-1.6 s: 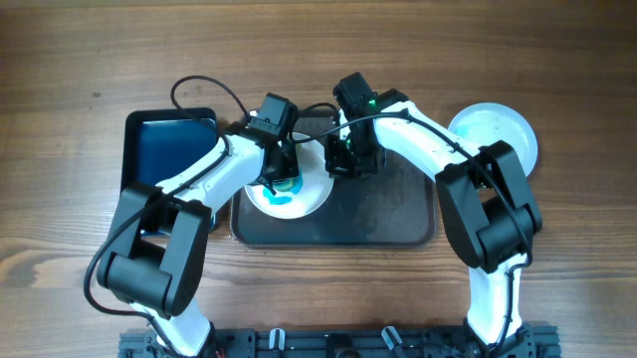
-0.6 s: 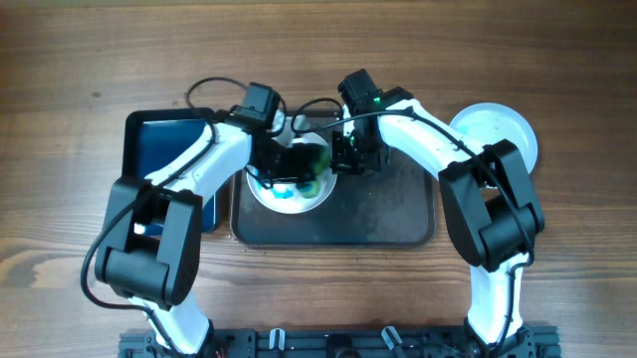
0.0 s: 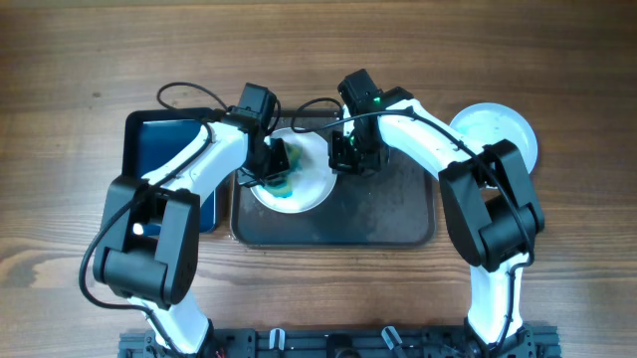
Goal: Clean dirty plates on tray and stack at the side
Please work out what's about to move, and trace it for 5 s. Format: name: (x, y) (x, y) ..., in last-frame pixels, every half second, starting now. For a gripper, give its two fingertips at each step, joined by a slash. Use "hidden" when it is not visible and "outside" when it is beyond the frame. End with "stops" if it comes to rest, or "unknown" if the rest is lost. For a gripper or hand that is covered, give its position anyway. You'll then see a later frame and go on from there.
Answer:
white plate: (292, 170) (293, 169) (295, 168) (317, 143) (347, 107) (339, 118) (316, 152) (301, 167) (298, 155) stops
green sponge: (284, 170) (291, 169) (281, 158) (236, 123) (237, 120) (237, 120) (237, 120) (238, 124) (240, 134) (252, 141) (270, 146)
robot's left gripper: (280, 175)/(280, 175) (291, 181)/(291, 181) (280, 151)/(280, 151) (237, 121)/(237, 121) (237, 119)/(237, 119) (237, 120)/(237, 120) (237, 120)/(237, 120) (237, 120)/(237, 120) (236, 128)/(236, 127) (284, 154)/(284, 154) (266, 159)/(266, 159)
robot's right gripper: (335, 171)/(336, 171) (336, 171)/(337, 171) (338, 171)/(338, 171) (368, 136)/(368, 136) (379, 112)/(379, 112) (378, 119)/(379, 119) (335, 165)/(350, 166) (335, 155)/(347, 153) (339, 161)/(340, 161) stops

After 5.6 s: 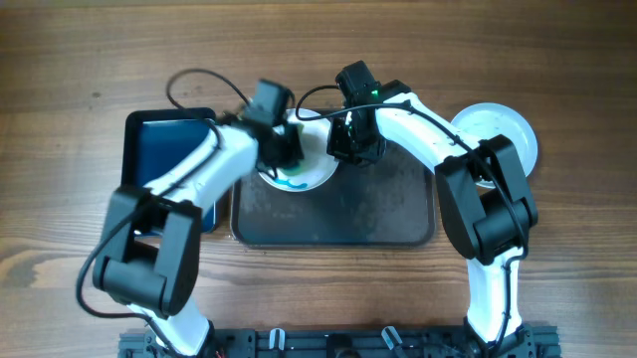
white plate: (297, 150) (312, 141) (330, 120) (329, 134) (464, 110) (492, 137) (491, 145) stops
green sponge: (293, 151) (258, 121) (238, 102) (239, 102) (239, 102) (239, 102) (214, 124) (184, 151) (159, 173) stops
robot's left gripper: (293, 156)/(293, 156) (238, 109)/(238, 109) (238, 109)/(238, 109) (239, 109)/(239, 109) (240, 109)/(240, 109) (240, 109)/(240, 109) (204, 150)/(204, 150) (153, 166)/(162, 163) (127, 141)/(176, 118) (120, 133)/(170, 109) (120, 133)/(170, 109)
robot's right gripper: (337, 159)/(337, 159) (347, 145)/(348, 145) (356, 118)/(356, 118) (367, 122)/(368, 122) (508, 123)/(509, 123) (529, 166)/(537, 176) (474, 108)/(504, 124) (459, 111)/(500, 126) (466, 102)/(514, 117) (475, 102)/(532, 124) (467, 54)/(528, 60)

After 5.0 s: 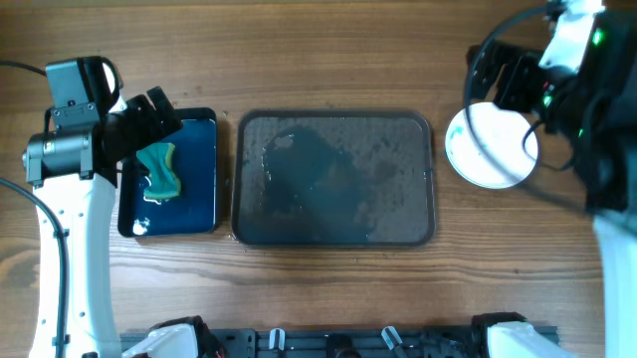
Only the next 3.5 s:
robot's left gripper: (120, 133)/(170, 109) (121, 133)/(171, 109) (121, 133)/(171, 109) (121, 133)/(171, 109) (121, 133)/(171, 109) (118, 154)/(170, 137) (142, 193)/(193, 183) (144, 197)/(194, 186)
robot's right gripper: (467, 54)/(528, 60) (447, 156)/(502, 146) (436, 190)/(485, 179) stops

